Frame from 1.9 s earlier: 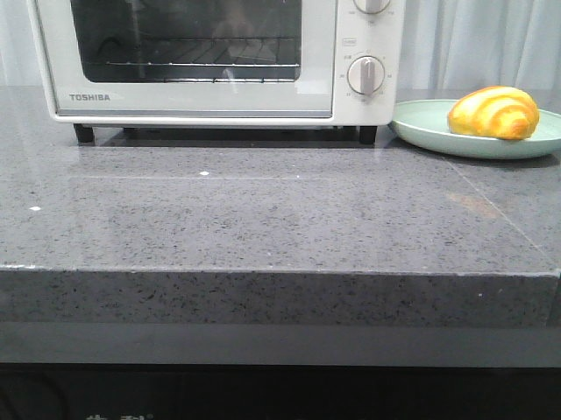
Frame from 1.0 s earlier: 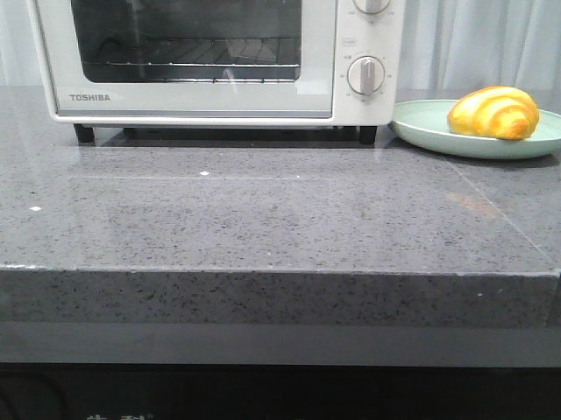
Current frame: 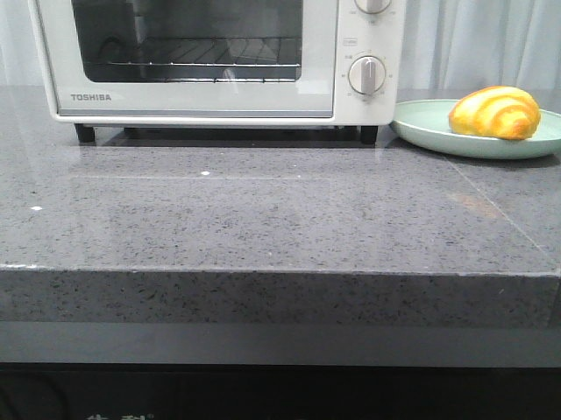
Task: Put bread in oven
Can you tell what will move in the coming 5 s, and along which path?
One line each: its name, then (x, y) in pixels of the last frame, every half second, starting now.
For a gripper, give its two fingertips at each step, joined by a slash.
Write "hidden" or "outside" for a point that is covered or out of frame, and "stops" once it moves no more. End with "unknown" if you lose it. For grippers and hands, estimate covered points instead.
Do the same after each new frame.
oven door with glass window: (188, 49) (188, 49) (188, 49) (188, 49) (176, 77) (169, 118) (174, 148) stops
robot's right gripper: outside outside outside outside outside outside outside outside outside (525, 23)/outside (487, 68)/(534, 89)

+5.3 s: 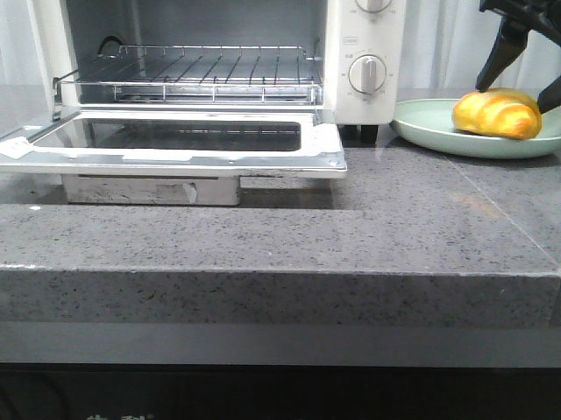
golden croissant: (497, 114) (508, 84) (516, 42) (408, 8) (233, 14) (200, 26) (197, 45) (201, 52) stops
robot's right gripper: (487, 82)/(534, 102) (495, 88)/(522, 100) outside outside outside outside outside/(243, 15) outside outside outside outside

